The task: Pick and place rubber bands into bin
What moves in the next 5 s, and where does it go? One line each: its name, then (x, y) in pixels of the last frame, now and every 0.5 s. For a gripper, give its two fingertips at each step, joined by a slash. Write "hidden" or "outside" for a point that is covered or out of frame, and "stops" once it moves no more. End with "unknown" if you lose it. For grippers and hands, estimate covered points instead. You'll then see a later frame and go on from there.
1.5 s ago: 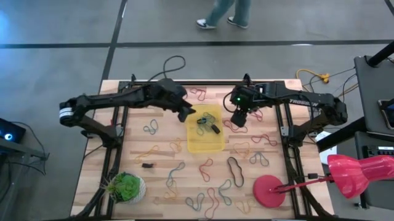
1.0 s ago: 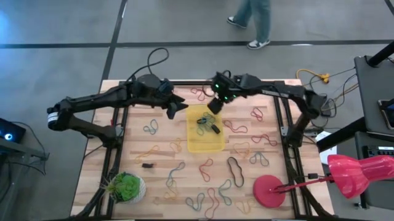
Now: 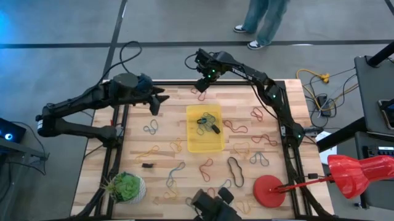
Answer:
robot's left gripper: (165, 89)/(168, 95) (170, 78)/(175, 82) (170, 72)/(175, 76) stops
robot's right gripper: (204, 87)/(208, 83) (202, 82)/(207, 78) (203, 84)/(207, 81) (202, 82)/(207, 80) (202, 87)/(207, 85) (200, 91)/(204, 88) (199, 95)/(203, 93) (203, 94)/(204, 93) (206, 92)/(206, 92) (207, 87)/(207, 87) (199, 91)/(202, 89)

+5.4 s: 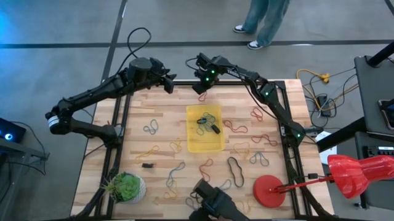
red rubber band: (202, 95) (203, 95) (205, 94) (217, 93) (217, 93) (217, 93) (216, 93) (215, 93) (214, 93) (211, 98) (206, 110)
robot's right gripper: (198, 95)/(201, 93) (200, 93)/(203, 91) (206, 93)/(210, 92) (217, 91)/(221, 89) (215, 90)/(219, 88) (213, 88)/(218, 86) (214, 88)/(219, 87) (216, 89)/(218, 88) (213, 87)/(213, 87) (208, 91)/(208, 91) (206, 105)/(206, 105)

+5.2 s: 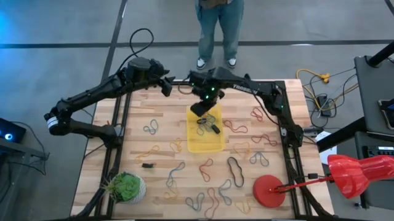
red rubber band: (204, 115) (200, 130) stops
robot's right gripper: (204, 113)/(204, 112) (214, 119)/(219, 114) (235, 128)/(239, 121) (235, 133)/(236, 126) (232, 134)/(234, 127) (231, 133)/(233, 130) (232, 135)/(232, 134) (233, 120)/(233, 120) (216, 110)/(216, 110) (209, 121)/(210, 121) (209, 125)/(212, 120)

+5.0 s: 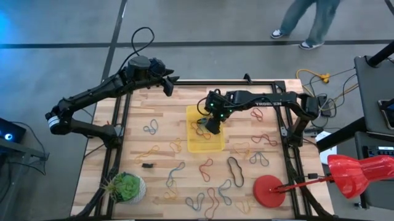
red rubber band: (257, 114) (257, 114) (257, 114) (257, 114) (257, 114) (252, 116) (223, 99) (206, 114) (199, 130) stops
robot's right gripper: (209, 125)/(212, 120) (217, 118)/(222, 110) (242, 118)/(248, 113) (249, 120)/(255, 115) (254, 119)/(259, 115) (252, 120)/(253, 120) (218, 100)/(218, 100) (201, 118)/(201, 118) (206, 126)/(208, 123) (243, 143)/(245, 137) (257, 144)/(260, 138)

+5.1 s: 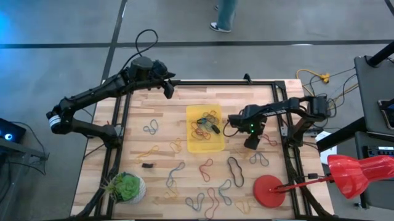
red rubber band: (264, 139) (264, 139) (261, 139) (235, 123) (215, 125) (211, 128) stops
robot's right gripper: (257, 142)/(259, 136) (259, 143)/(261, 138) (258, 142)/(258, 142) (222, 127)/(222, 127) (206, 124)/(206, 124) (206, 119)/(206, 119) (221, 131)/(222, 129) (240, 146)/(240, 138) (240, 156)/(238, 148) (237, 154)/(236, 146) (237, 152)/(237, 149)

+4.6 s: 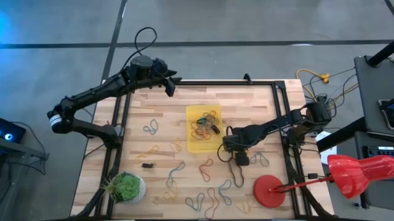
blue rubber band: (259, 159) (259, 159) (259, 159) (259, 159) (259, 159) (259, 159) (259, 159) (259, 159) hidden hidden (239, 138)
robot's right gripper: (236, 155)/(235, 147) (237, 150)/(237, 149) (230, 128)/(230, 128) (208, 122)/(208, 122) (202, 117)/(202, 115) (230, 132)/(232, 129) (253, 158)/(252, 149) (260, 157)/(260, 149) (259, 160)/(260, 156) (258, 158)/(259, 157) (240, 135)/(240, 135)

